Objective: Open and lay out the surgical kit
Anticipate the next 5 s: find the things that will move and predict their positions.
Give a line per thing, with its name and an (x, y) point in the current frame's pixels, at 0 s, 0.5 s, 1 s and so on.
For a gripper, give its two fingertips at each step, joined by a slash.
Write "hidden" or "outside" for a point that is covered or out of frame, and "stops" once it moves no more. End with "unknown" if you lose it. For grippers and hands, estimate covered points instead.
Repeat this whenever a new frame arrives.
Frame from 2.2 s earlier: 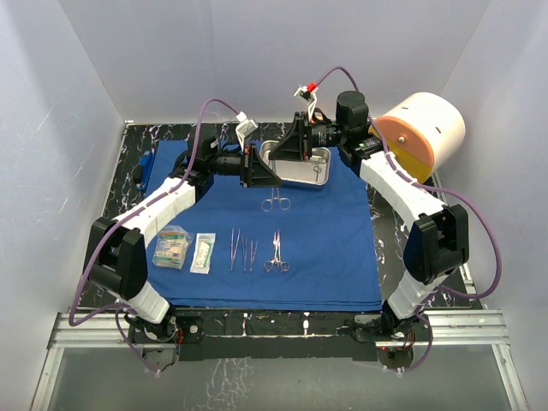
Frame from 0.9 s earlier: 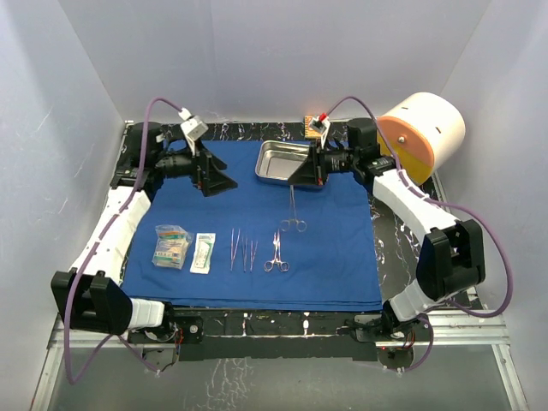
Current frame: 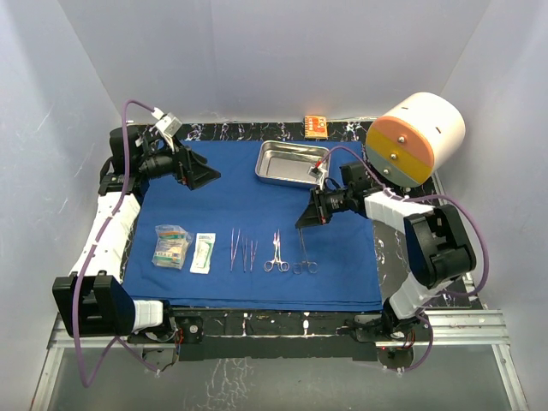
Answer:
robot's left gripper: (207, 160)/(221, 173) (207, 159)/(221, 172) (208, 159)/(221, 172) (208, 158)/(221, 171) (208, 158)/(221, 171) (208, 158)/(221, 171) (208, 158)/(221, 172) (208, 159)/(221, 172) (206, 159)/(221, 171) (188, 157)/(211, 165) (162, 158)/(191, 161)
robot's right gripper: (295, 225)/(295, 224) (294, 224)/(294, 224) (297, 222)/(298, 222) (297, 222)/(298, 222) (297, 224)/(298, 224) (297, 226)/(298, 226) (297, 225)/(299, 225) (298, 227)/(300, 227) (301, 216)/(304, 215) (300, 174)/(308, 169) (292, 140)/(312, 130)

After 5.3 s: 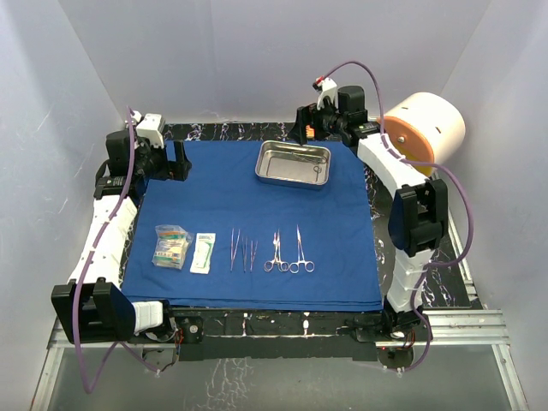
steel scissor-style clamp: (309, 160) (309, 160) (309, 160) (309, 161) (309, 162) (309, 164) (309, 166) (309, 167) (308, 168) (309, 171) (312, 171)
robot's left gripper: (160, 160)/(190, 164) (160, 161)/(190, 165) (175, 170)/(201, 175) (179, 171)/(204, 175) stops
robot's right gripper: (288, 135)/(310, 125) (285, 131)/(305, 119) (290, 154)/(304, 142) (295, 167)/(306, 157) (295, 166)/(306, 156) (295, 165)/(305, 158) (300, 161)/(303, 159) (299, 160)/(301, 159) (300, 160)/(302, 160) (304, 166)/(306, 166) (310, 164)/(311, 163)

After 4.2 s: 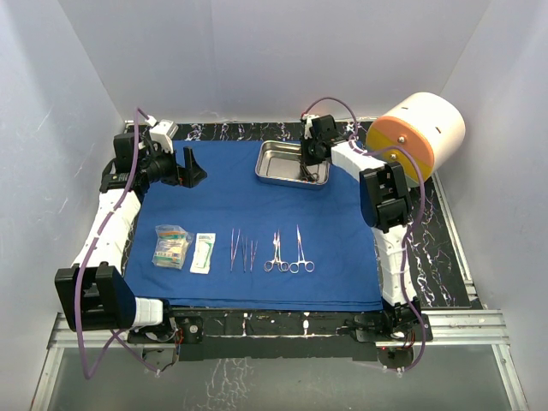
robot's left gripper: (182, 168)/(206, 173) (182, 168)/(206, 174) (183, 169)/(207, 175) (183, 170)/(207, 175) (184, 170)/(208, 176) (184, 170)/(208, 176) (197, 173)/(219, 179) (243, 159)/(261, 166) (273, 157)/(288, 161) (264, 161)/(280, 168) (260, 163)/(276, 171)
robot's right gripper: (302, 164)/(303, 163) (306, 165)/(308, 165) (311, 164)/(314, 164) (305, 155)/(312, 154) (308, 157)/(312, 156) (311, 156)/(312, 156) (310, 148)/(312, 148) (309, 136)/(311, 136) (307, 147)/(310, 146) (296, 159)/(304, 155) (299, 161)/(304, 159)

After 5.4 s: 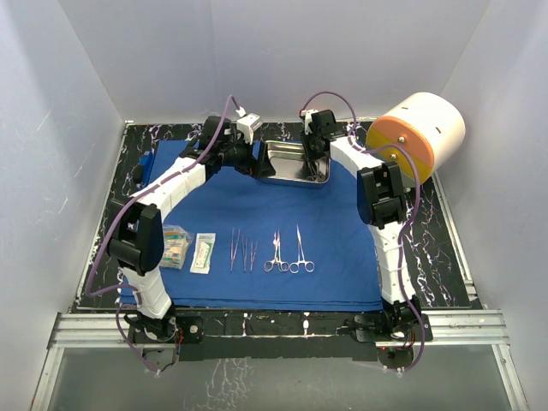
robot's left gripper: (259, 164)/(276, 172) (258, 165)/(275, 173) (258, 164)/(275, 173) (258, 164)/(275, 173) (258, 164)/(275, 173) (266, 158)/(281, 166) (292, 165)/(304, 168) (310, 168)/(320, 169) (316, 167)/(322, 167) (321, 166)/(322, 166) (318, 161)/(318, 161)
robot's right gripper: (306, 158)/(311, 156) (306, 157)/(310, 156) (307, 157)/(312, 156) (308, 156)/(311, 155) (309, 155)/(310, 155) (308, 155)/(309, 154) (311, 151)/(313, 150) (313, 152)/(315, 152) (314, 149)/(316, 149) (315, 152)/(316, 152) (313, 128)/(325, 126)

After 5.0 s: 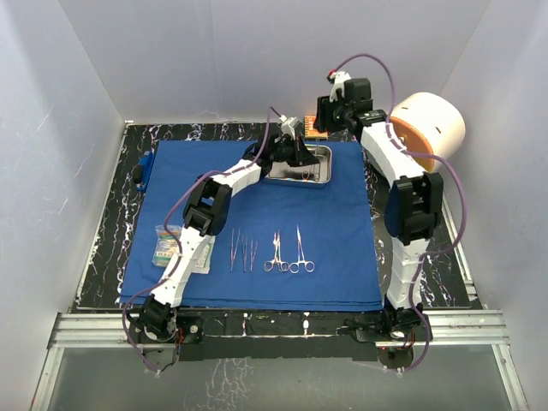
steel scissor-style clamp: (311, 165) (300, 144) (287, 126) (275, 153) (271, 166) (271, 167) (271, 167) (279, 185) (293, 217) (305, 246) (301, 252)
robot's left gripper: (317, 161)/(318, 161) (308, 132)/(309, 132) (294, 121)/(294, 121) (279, 145)/(280, 145) (279, 156)/(279, 156) (279, 157)/(279, 157) (278, 157)/(279, 157) (275, 160)/(279, 162) (249, 158)/(258, 164) (233, 154)/(246, 161) (231, 156)/(245, 163)
robot's right gripper: (314, 126)/(325, 123) (312, 113)/(325, 108) (297, 125)/(310, 115) (290, 146)/(297, 137) (278, 146)/(282, 140) (270, 145)/(272, 142) (270, 142)/(270, 141) (271, 141)/(272, 141) (290, 176)/(291, 175) (296, 225)/(297, 224) (292, 233)/(293, 232)

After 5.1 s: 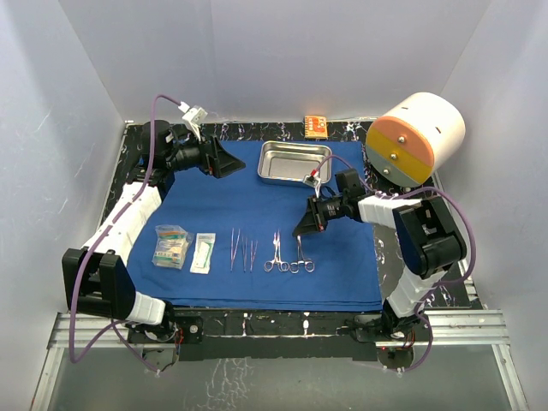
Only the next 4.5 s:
robot's right gripper: (292, 233)/(292, 233) (292, 234)/(292, 233) (293, 234)/(293, 234) (294, 235)/(295, 235) (295, 237)/(295, 237) (295, 238)/(296, 239) (295, 238)/(296, 238) (296, 238)/(296, 238) (299, 238)/(300, 238) (299, 223)/(301, 223)

